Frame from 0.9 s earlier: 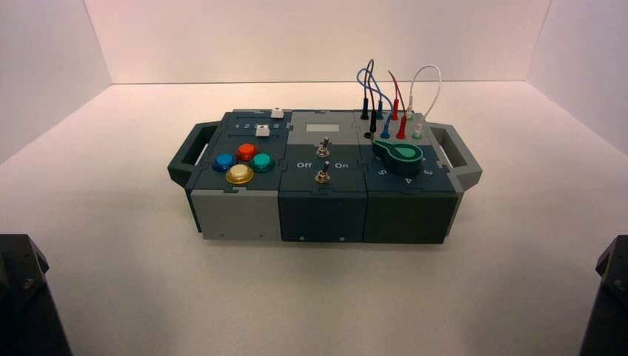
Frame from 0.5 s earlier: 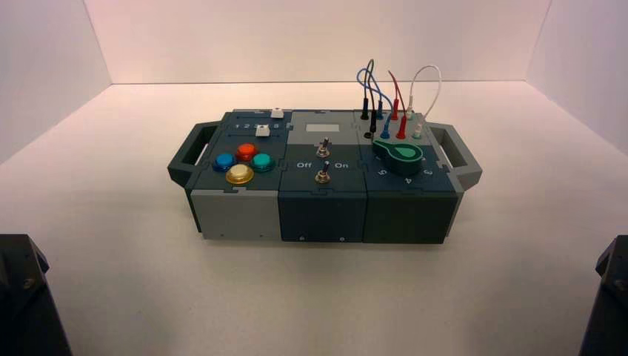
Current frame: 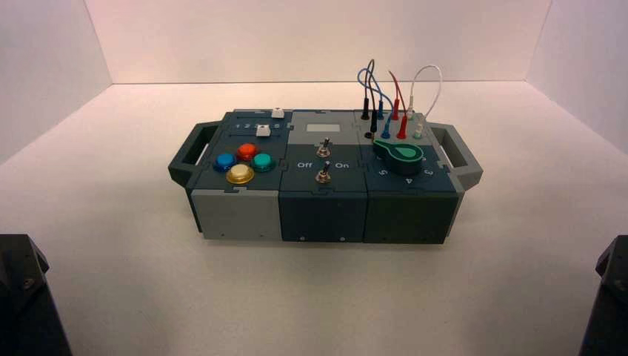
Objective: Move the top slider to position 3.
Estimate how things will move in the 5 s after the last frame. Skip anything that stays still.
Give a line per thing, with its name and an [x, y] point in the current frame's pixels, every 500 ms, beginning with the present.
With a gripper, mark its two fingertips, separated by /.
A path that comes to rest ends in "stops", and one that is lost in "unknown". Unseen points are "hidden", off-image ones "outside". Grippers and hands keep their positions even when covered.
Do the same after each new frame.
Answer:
robot's left gripper: outside outside [203, 2]/[204, 2] [233, 37]/[233, 37] [259, 49]/[260, 49] [272, 65]/[273, 65] [284, 79]/[284, 79] [284, 79]/[284, 79] [284, 81]/[284, 81] stops
robot's right gripper: outside outside outside [373, 8]/[373, 8] [371, 21]/[372, 21] [370, 30]/[370, 30] [368, 36]/[369, 36] [363, 37]/[363, 37] [362, 41]/[362, 41] [359, 44]/[359, 44] [356, 43]/[357, 43]

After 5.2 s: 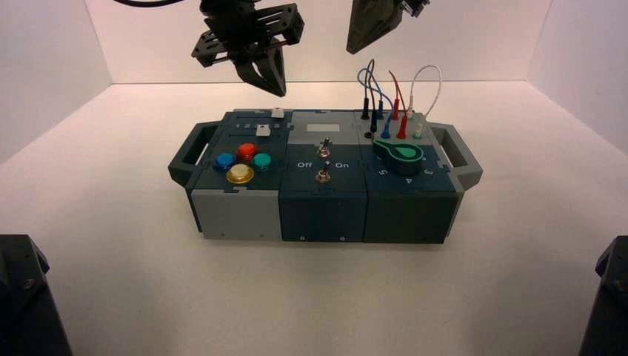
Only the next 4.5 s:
white slider knob: [278, 113] [278, 113] [276, 113] [268, 113] [261, 113] stops
robot's left gripper: [283, 85]/[284, 85] [285, 86]/[285, 86] [286, 103]/[286, 103] [281, 104]/[282, 104] [271, 106]/[271, 106] [270, 107]/[270, 107] [269, 105]/[269, 105] [267, 104]/[267, 104] [267, 82]/[267, 82] [261, 85]/[262, 85]
robot's right gripper: [356, 43]/[357, 43] [356, 43]/[356, 43] [357, 43]/[357, 43] [357, 43]/[357, 43] [356, 43]/[356, 43] [357, 43]/[357, 43] [357, 43]/[357, 43] [357, 43]/[357, 43] [359, 51]/[359, 51] [365, 56]/[365, 56]

